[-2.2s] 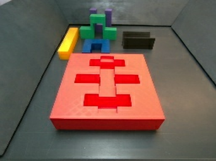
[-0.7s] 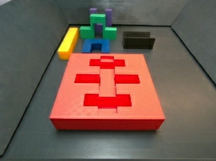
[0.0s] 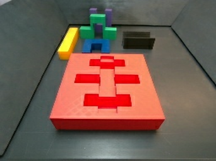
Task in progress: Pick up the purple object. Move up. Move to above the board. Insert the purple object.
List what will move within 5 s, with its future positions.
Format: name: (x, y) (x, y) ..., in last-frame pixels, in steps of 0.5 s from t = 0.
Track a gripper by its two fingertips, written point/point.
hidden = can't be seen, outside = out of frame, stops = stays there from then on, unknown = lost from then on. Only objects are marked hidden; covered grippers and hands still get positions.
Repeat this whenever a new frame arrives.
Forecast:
purple U-shaped block: (101, 20) (101, 20) (101, 20) (101, 20) (101, 20) (102, 19) (102, 19) (103, 19) (103, 17) (103, 11) hidden
gripper: outside (123, 2)/(105, 2) (120, 10)/(102, 9) (117, 14)/(100, 12) (118, 17)/(101, 15) (113, 17)/(106, 16) (115, 17)/(107, 16) (115, 17)/(107, 16) (115, 16)/(107, 15) (116, 1)/(108, 1) outside

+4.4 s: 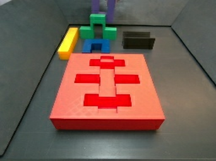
purple U-shaped block: (103, 11) hidden hidden hidden hidden (83, 1) (94, 16) (94, 40) (103, 61) (102, 75) (102, 85)
gripper: (116, 5)/(107, 4) outside outside outside outside outside outside (126, 31)/(104, 31) (134, 51)/(112, 53) (131, 65)/(111, 67) (130, 77)/(110, 79)

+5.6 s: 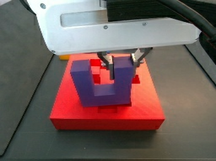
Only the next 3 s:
purple U-shaped block: (103, 82) (108, 83) (106, 83) (105, 82) (100, 81) (104, 82) (105, 81)
gripper: (131, 74)/(111, 75) (137, 74)/(117, 76) (141, 76)/(121, 77) (136, 76)/(116, 77) (124, 72)/(104, 74) (134, 74)/(113, 76) (132, 74)/(112, 75)

